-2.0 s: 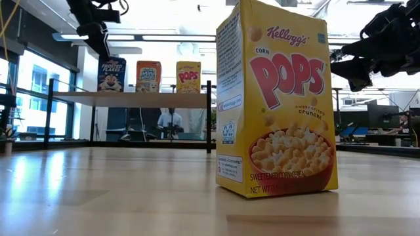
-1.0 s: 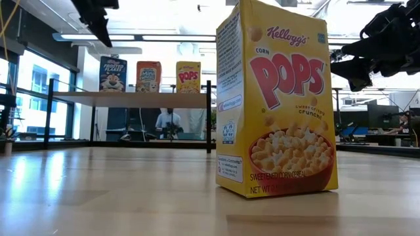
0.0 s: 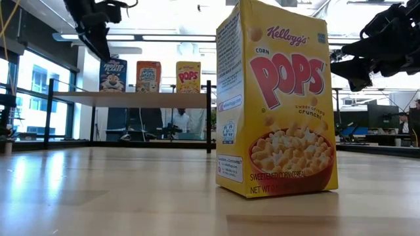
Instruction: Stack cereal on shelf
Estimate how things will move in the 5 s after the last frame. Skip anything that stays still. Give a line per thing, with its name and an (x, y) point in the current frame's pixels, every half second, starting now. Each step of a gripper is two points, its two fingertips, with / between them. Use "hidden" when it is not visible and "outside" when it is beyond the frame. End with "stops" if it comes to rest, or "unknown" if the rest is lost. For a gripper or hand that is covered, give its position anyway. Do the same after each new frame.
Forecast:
robot's left gripper: (107, 63)/(110, 62) (106, 75)/(110, 76) (101, 79)/(106, 82) (97, 77)/(103, 81) (95, 80)/(101, 85) (96, 84)/(102, 85) (105, 83)/(111, 84) (100, 82)/(107, 85) (102, 82)/(109, 85) (112, 74)/(117, 74) (132, 59)/(136, 55)

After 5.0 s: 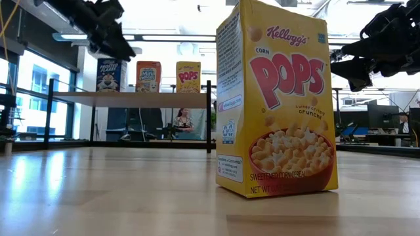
robot's left gripper: (132, 59)/(136, 55) (143, 44)/(146, 37) (148, 34)/(150, 25) (159, 38)/(160, 29) (161, 41)/(161, 31) (160, 42)/(162, 33) stops
robot's right gripper: (340, 52)/(326, 69) (340, 52)/(326, 69) (340, 52)/(326, 69) (350, 19)/(329, 42) outside/(330, 20) outside outside outside outside outside/(267, 3) (312, 7)/(263, 49)

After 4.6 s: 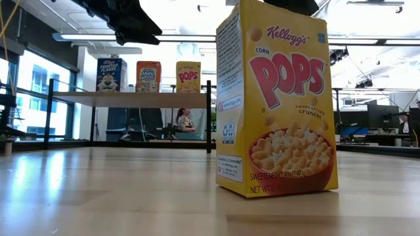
yellow Corn Pops box: (275, 100) (275, 100) (275, 100) (265, 89) (235, 59) (210, 48) (194, 45) (196, 59) (193, 58) (193, 47) (197, 54)
robot's left gripper: (160, 43)/(162, 35) (160, 43)/(162, 34) (160, 43)/(162, 35) (160, 43)/(162, 35) (160, 43)/(162, 35) (160, 43)/(162, 35) (160, 43)/(162, 35) (160, 41)/(164, 34) (162, 38)/(166, 31) (162, 38)/(167, 28) (165, 32)/(164, 28)
robot's right gripper: outside/(268, 6) (312, 15)/(264, 55) (302, 31)/(266, 60) (294, 38)/(271, 56) outside/(240, 22) outside/(211, 14) (203, 17)/(203, 29) (204, 35)/(205, 44) (198, 28)/(199, 37) (201, 21)/(202, 30) (203, 30)/(204, 37)

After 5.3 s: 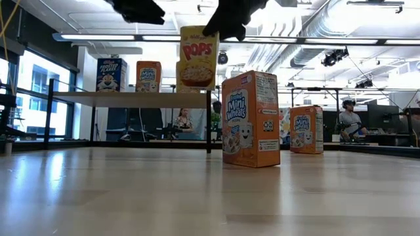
yellow Corn Pops box: (199, 58) (198, 58) (199, 58) (198, 58) (197, 57) (196, 57) (195, 57) (195, 57) (192, 62) (187, 61) (185, 60)
robot's left gripper: (164, 23)/(165, 16) (171, 20)/(171, 11) (183, 31)/(182, 24) (193, 40)/(192, 33) (195, 42)/(194, 35) (194, 41)/(194, 37) (194, 41)/(193, 37) (194, 42)/(193, 37) (191, 46)/(190, 42) (183, 47)/(183, 45) (181, 48)/(181, 45)
robot's right gripper: (204, 34)/(206, 41) (203, 34)/(206, 41) (204, 35)/(206, 42) (204, 36)/(206, 42) (203, 34)/(205, 41) (202, 33)/(204, 40) (202, 34)/(205, 40) (203, 35)/(206, 43) (208, 17)/(212, 30) (228, 5)/(229, 18) (231, 4)/(230, 18)

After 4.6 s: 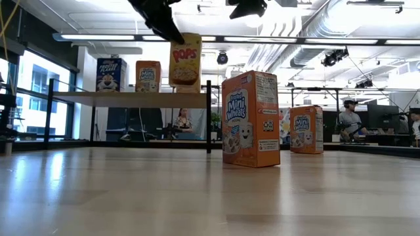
yellow Corn Pops box: (186, 60) (184, 60) (187, 60) (188, 66) (185, 68) (185, 68) (185, 68) stops
robot's left gripper: (183, 46)/(183, 43) (181, 48)/(181, 45) (182, 47)/(182, 45) (184, 53)/(184, 51) (181, 55)/(181, 53) (181, 55)/(181, 53) (181, 55)/(181, 53) (182, 56)/(181, 54) (182, 56)/(181, 55) (181, 57)/(181, 56) (182, 59)/(181, 58)
robot's right gripper: (229, 4)/(229, 18) (232, 6)/(231, 19) (245, 13)/(241, 27) (282, 20)/(275, 36) (304, 40)/(293, 56) (318, 59)/(306, 74) (326, 57)/(313, 71) stops

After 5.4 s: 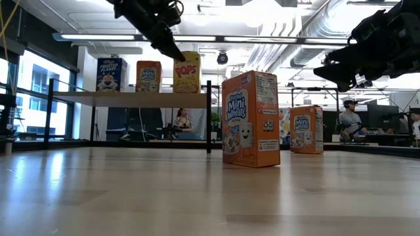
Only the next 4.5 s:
robot's left gripper: (184, 62)/(184, 61) (183, 63)/(183, 61) (183, 62)/(183, 61) (178, 45)/(178, 44) (184, 23)/(183, 18) (213, 29)/(211, 23) (230, 60)/(230, 55) (241, 80)/(242, 76) (239, 82)/(241, 79) (241, 97)/(243, 96)
robot's right gripper: (326, 59)/(313, 73) (326, 59)/(313, 73) (326, 59)/(313, 73) (326, 59)/(313, 73) (326, 59)/(313, 73) (326, 59)/(313, 73) (326, 59)/(313, 74) (327, 63)/(314, 77) (327, 66)/(314, 79) (328, 67)/(314, 80)

